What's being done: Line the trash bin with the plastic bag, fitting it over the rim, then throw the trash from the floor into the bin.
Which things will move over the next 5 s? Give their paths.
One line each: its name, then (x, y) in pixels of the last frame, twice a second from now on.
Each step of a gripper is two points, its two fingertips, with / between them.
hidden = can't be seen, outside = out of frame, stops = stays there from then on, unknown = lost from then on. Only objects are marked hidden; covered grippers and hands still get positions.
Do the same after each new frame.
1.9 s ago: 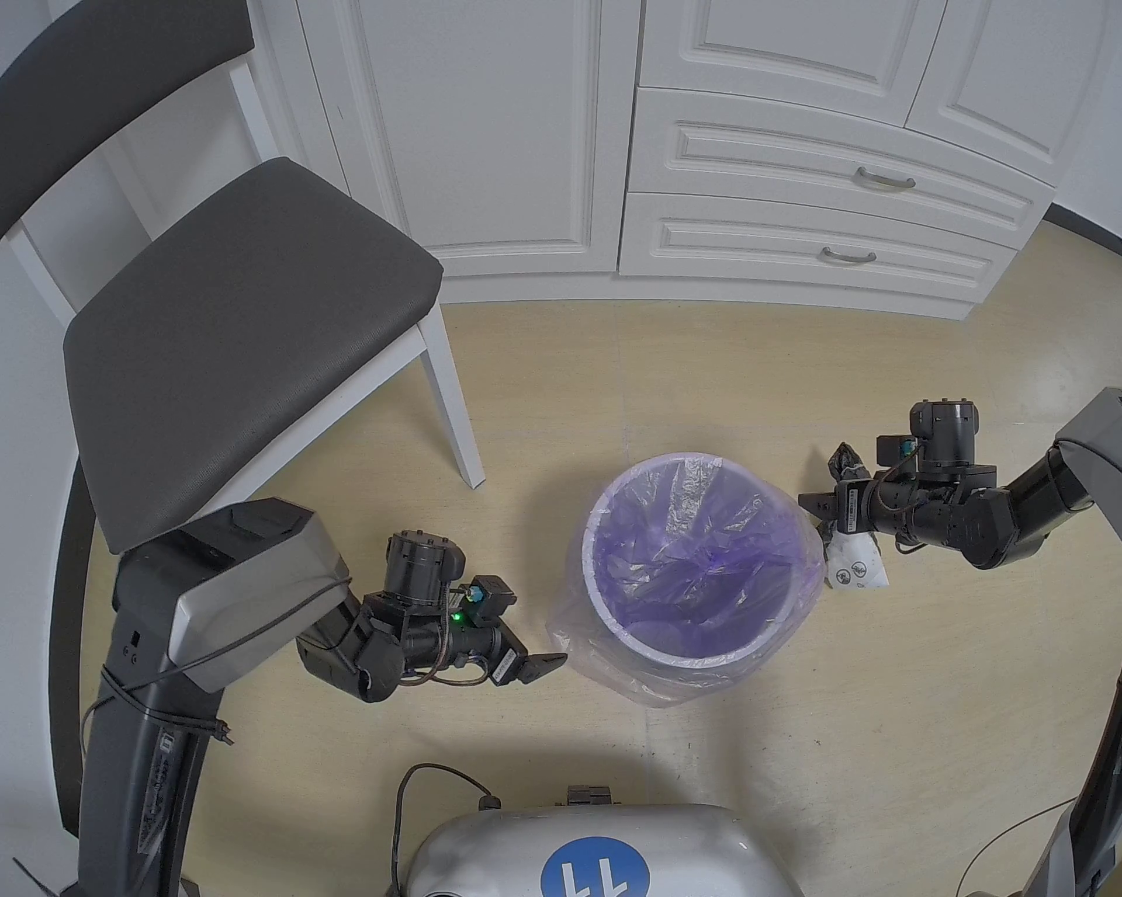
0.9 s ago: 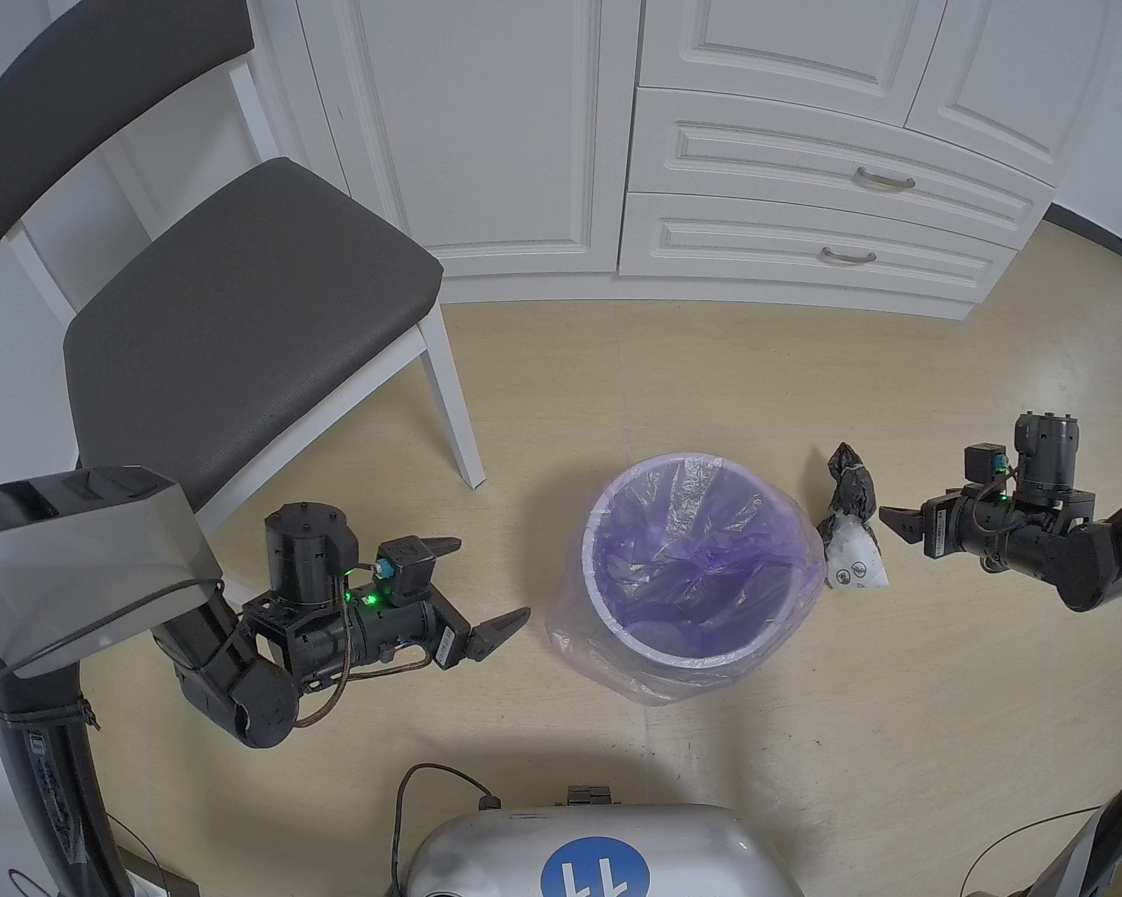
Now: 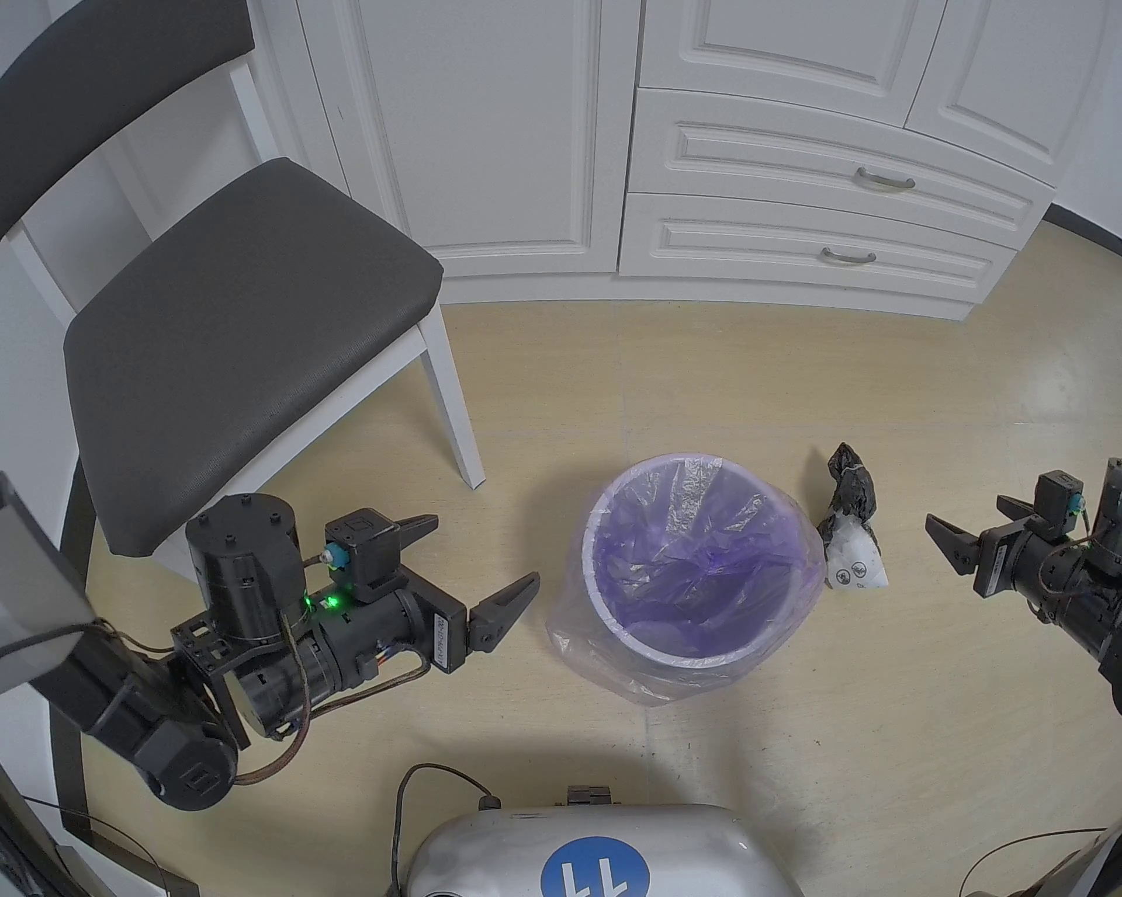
robot's left gripper: (437, 529)/(534, 584) (394, 545)/(504, 592) (302, 545)/(408, 573) (267, 535)/(367, 559) (258, 529)/(356, 549) (271, 524)/(370, 541) (293, 545)/(394, 565) stops
robot's right gripper: (931, 522)/(998, 503) (929, 580)/(998, 568) (936, 560)/(1007, 557) (931, 524)/(1003, 525) (911, 515)/(980, 512) (868, 508)/(929, 512) (860, 533)/(917, 538) (846, 543)/(900, 556) (828, 555)/(879, 572) (826, 564)/(870, 579) (847, 575)/(852, 576)

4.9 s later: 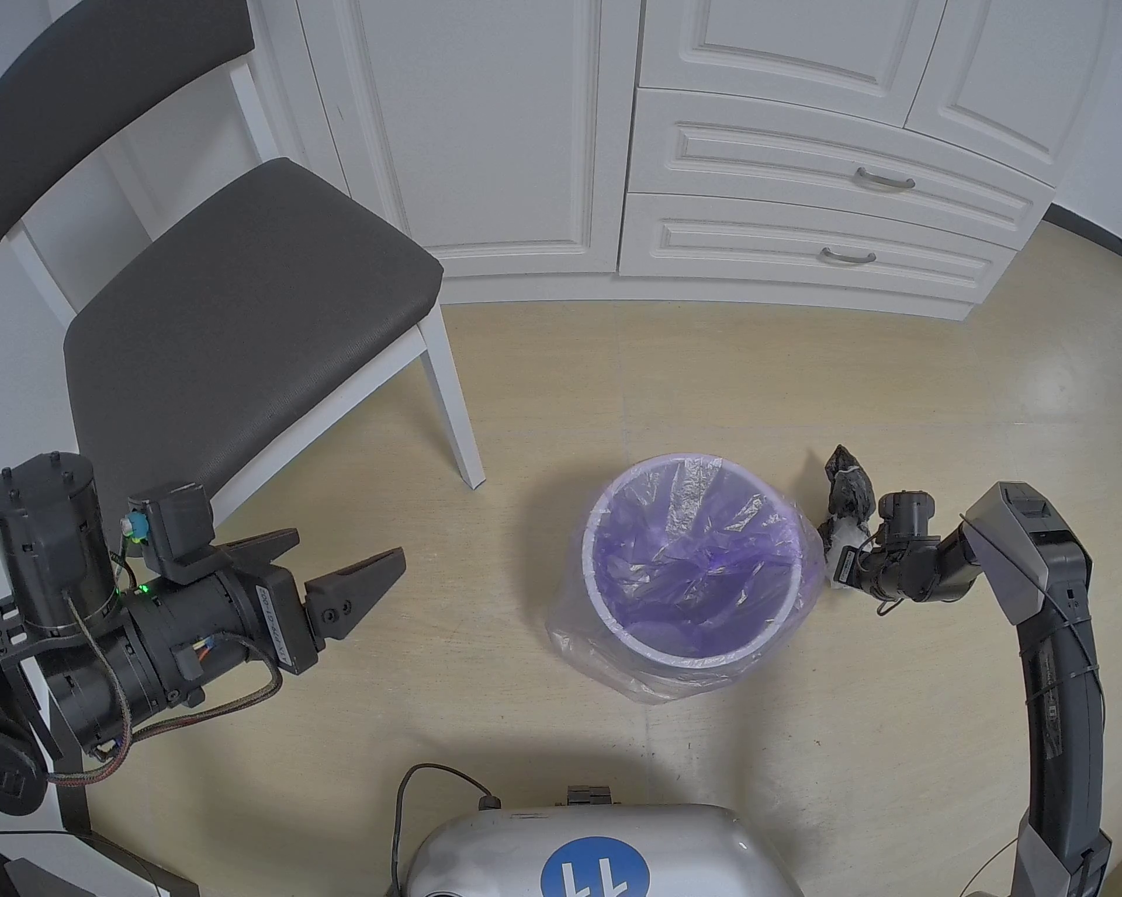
crumpled black and white plastic trash: (850, 520) (871, 470) (908, 403) (932, 350) (898, 359) (865, 368) (829, 385) (820, 487) (810, 510) (751, 481) (700, 480)
robot's left gripper: (299, 543)/(400, 563) (297, 542)/(398, 561) (276, 523)/(375, 541) (236, 510)/(337, 535) (210, 493)/(309, 517) (204, 486)/(304, 514) (209, 478)/(311, 512) (203, 472)/(304, 502) (199, 468)/(299, 494) (205, 480)/(305, 510) (205, 484)/(305, 514)
robot's right gripper: (847, 575)/(851, 576) (857, 552)/(861, 554) (903, 471)/(907, 474) (948, 416)/(952, 419) (908, 413)/(913, 416) (855, 487)/(861, 488) (870, 509)/(877, 504) (916, 521)/(922, 511) (907, 474)/(908, 464) (830, 413)/(830, 403) (785, 430)/(784, 421)

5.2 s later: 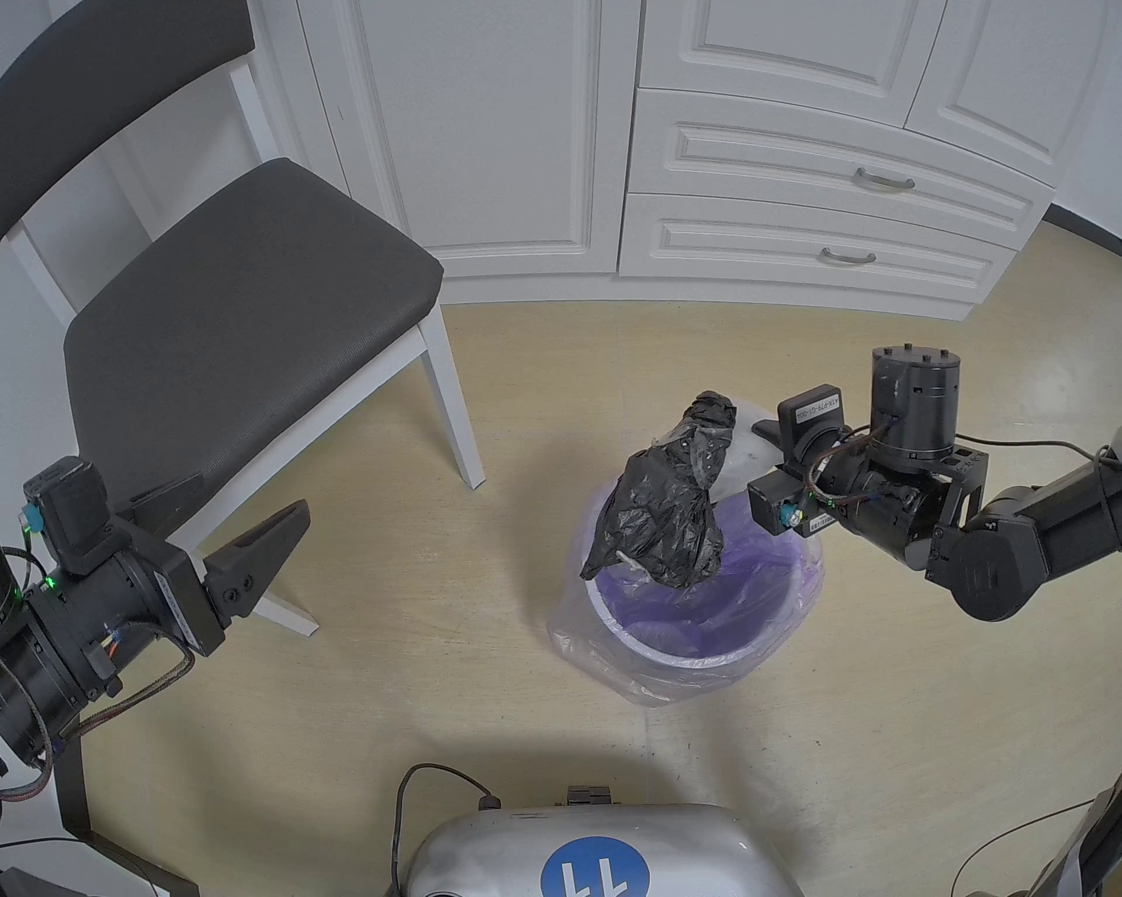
crumpled black and white plastic trash: (682, 487) (685, 498) (691, 516) (696, 536) (694, 560) (689, 577) (707, 572) (704, 565) (678, 574) (670, 573) (670, 571)
robot's right gripper: (760, 438)/(758, 430) (762, 449)/(760, 441) (761, 465)/(759, 457) (768, 483)/(766, 475) (750, 512)/(748, 505) (742, 534)/(739, 527) (777, 512)/(774, 506) (759, 522)/(755, 516) (729, 528)/(725, 522) (717, 532)/(713, 526) (731, 556)/(693, 495)

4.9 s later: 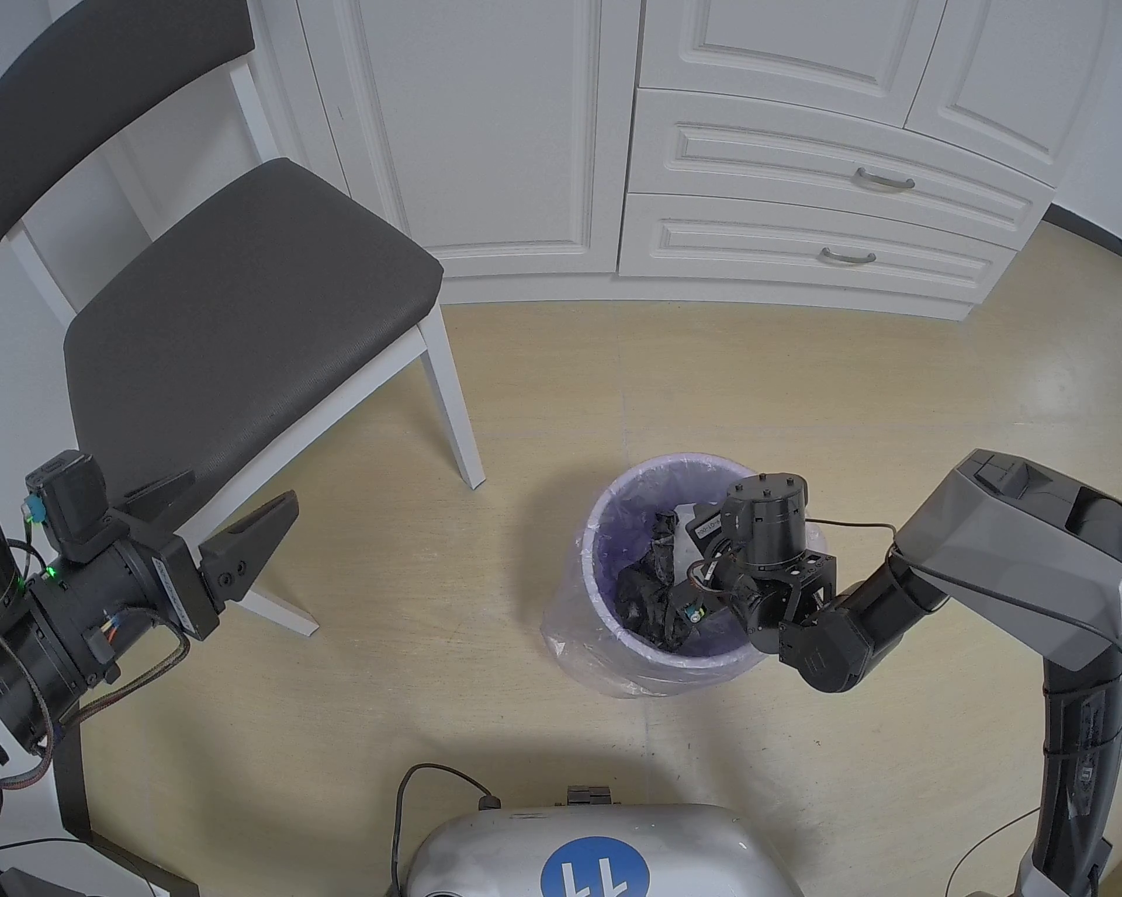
robot's left gripper: (196, 481)/(293, 505) (196, 481)/(294, 506) (203, 489)/(302, 516) (211, 495)/(310, 524) (197, 486)/(294, 507) (185, 474)/(281, 489) (157, 410)/(254, 422) (92, 390)/(191, 405) (31, 406)/(124, 415) outside/(54, 422) outside/(25, 447)
robot's right gripper: (725, 547)/(701, 508) (731, 547)/(693, 474) (744, 528)/(731, 438) (766, 499)/(813, 405) (891, 503)/(967, 438) (909, 455)/(988, 452) (898, 414)/(974, 430) (888, 497)/(968, 500) (929, 471)/(1011, 465) (1022, 400)/(1096, 403) (1103, 337)/outside

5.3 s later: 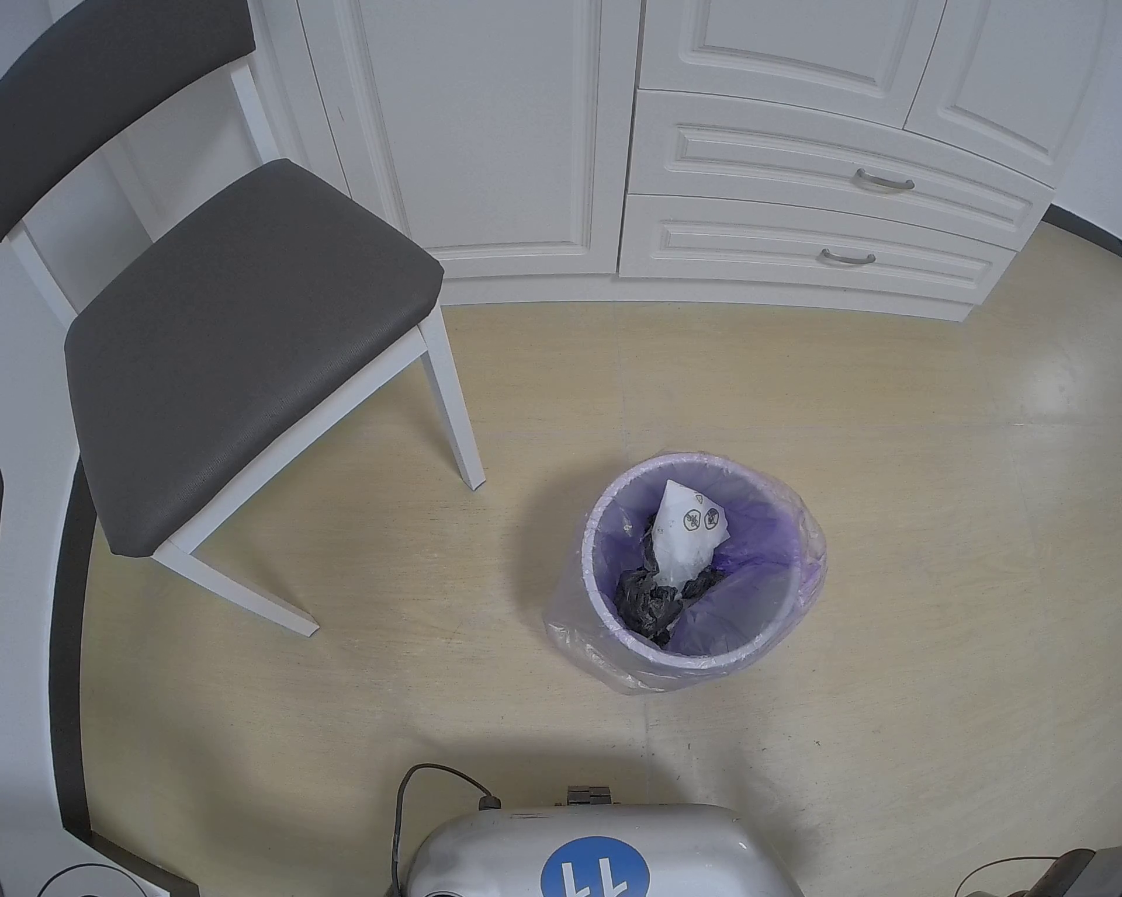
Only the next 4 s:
robot's left gripper: outside outside outside outside outside/(2, 711) (37, 738)/(122, 788) (53, 755)/(136, 801) stops
robot's right gripper: outside outside outside outside outside (1073, 733)/outside (1056, 751)/(1116, 710) (1045, 763)/(1106, 721) (1047, 760)/(1107, 723)

